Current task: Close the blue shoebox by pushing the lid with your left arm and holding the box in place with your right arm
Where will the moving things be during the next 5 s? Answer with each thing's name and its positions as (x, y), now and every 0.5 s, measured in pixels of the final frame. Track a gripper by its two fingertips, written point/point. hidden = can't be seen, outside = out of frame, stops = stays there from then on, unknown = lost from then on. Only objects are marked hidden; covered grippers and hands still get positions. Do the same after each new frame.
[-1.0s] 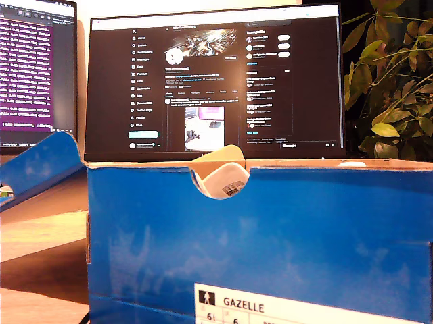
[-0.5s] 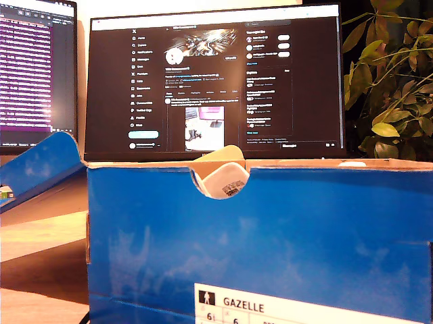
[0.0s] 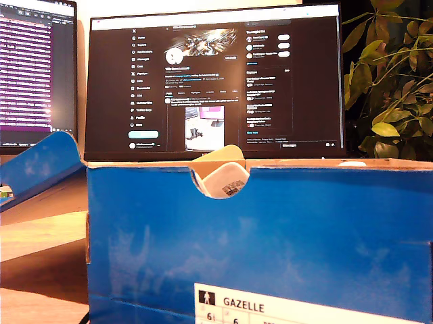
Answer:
blue shoebox lid: (51, 182) (51, 182) (51, 182) (51, 182) (51, 181) (67, 157) (112, 119) (162, 78) (207, 90) (271, 150) (270, 158)
right gripper: outside outside outside outside outside outside outside outside outside (370, 66)/(375, 69) (357, 114)/(363, 118)

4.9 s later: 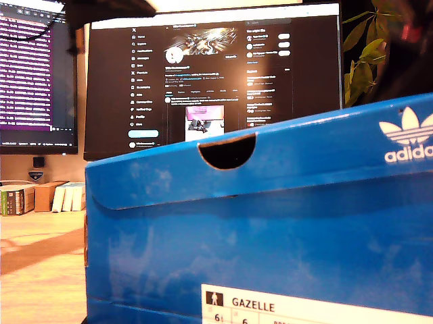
blue shoebox lid: (271, 150) (269, 188) stops
left gripper: (156, 12)/(152, 15) (144, 22)/(140, 24) (101, 18)/(97, 20) (59, 15)/(55, 17) (24, 11)/(20, 14) outside outside outside outside outside outside
right gripper: (359, 108)/(365, 111) (352, 138)/(358, 143) outside outside outside outside outside outside outside outside outside

